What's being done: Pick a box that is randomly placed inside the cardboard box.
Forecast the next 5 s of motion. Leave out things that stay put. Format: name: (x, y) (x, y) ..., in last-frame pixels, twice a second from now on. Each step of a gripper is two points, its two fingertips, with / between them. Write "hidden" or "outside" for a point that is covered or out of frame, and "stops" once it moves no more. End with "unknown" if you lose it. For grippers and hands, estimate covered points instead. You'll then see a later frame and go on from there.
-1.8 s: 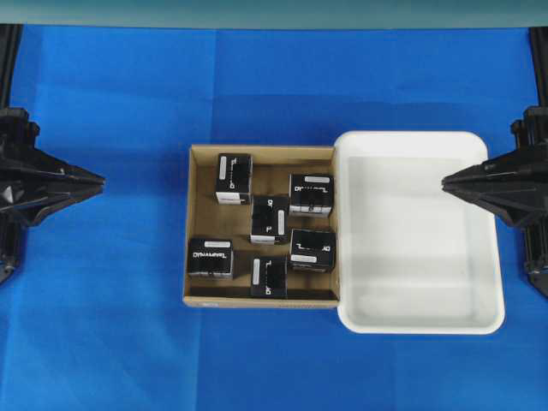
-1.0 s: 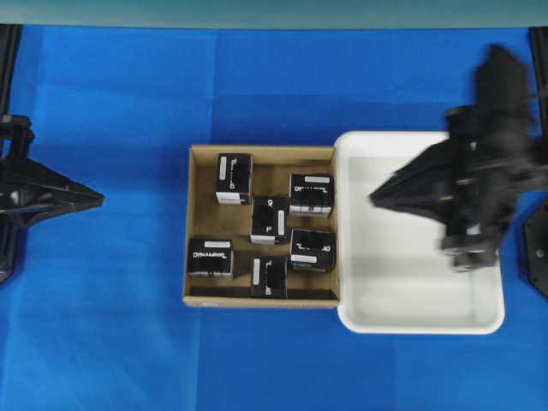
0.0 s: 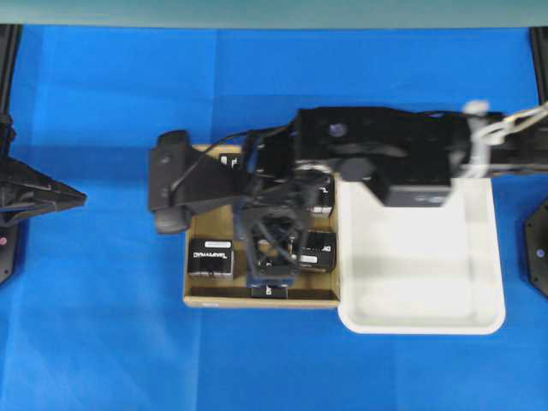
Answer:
small black Dynamixel box: (211, 259) (211, 259) (211, 259) (211, 259) (211, 259) (211, 259) (207, 258) (220, 228) (268, 180) (330, 156) (357, 162)
robot's left gripper: (84, 198)/(84, 198) (84, 198)/(84, 198) (84, 197)/(84, 197) (84, 195)/(84, 195) (85, 195)/(85, 195) (84, 197)/(84, 197) (84, 197)/(84, 197) (77, 188)/(77, 188) (77, 189)/(77, 189) (77, 190)/(77, 190) (72, 188)/(72, 188)
robot's right gripper: (245, 233)/(245, 231) (216, 238)/(216, 234) (217, 269)/(211, 212) (207, 281)/(204, 225) (206, 280)/(202, 224) (213, 280)/(209, 227) (205, 271)/(206, 238) (213, 259)/(214, 224) (266, 193)/(270, 155) (331, 163)/(332, 126) (362, 172)/(359, 138)

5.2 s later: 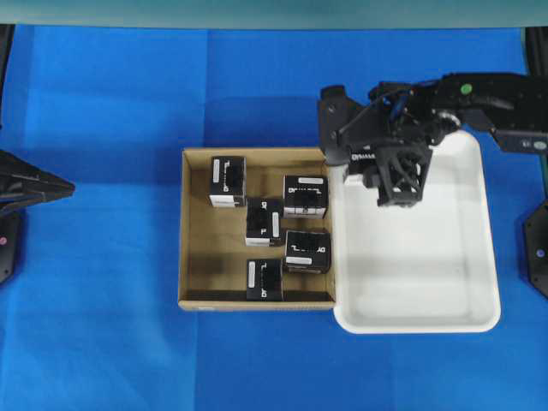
robot's right gripper: (364, 179)/(360, 147) (367, 186)/(364, 155) (363, 186)/(361, 155) (365, 191)/(366, 141) (360, 179)/(367, 127) (364, 168)/(378, 109) (394, 164)/(405, 98) (481, 175)/(482, 102) (489, 187)/(489, 115) (488, 193)/(488, 122) (497, 192)/(497, 120)

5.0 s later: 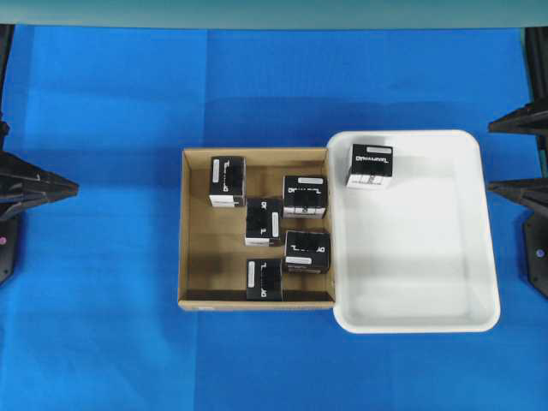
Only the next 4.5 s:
robot's right gripper: (497, 192)/(497, 121) (497, 192)/(496, 121) (498, 194)/(497, 122) (500, 197)/(497, 124) (498, 205)/(493, 133) (497, 213)/(491, 140) stops

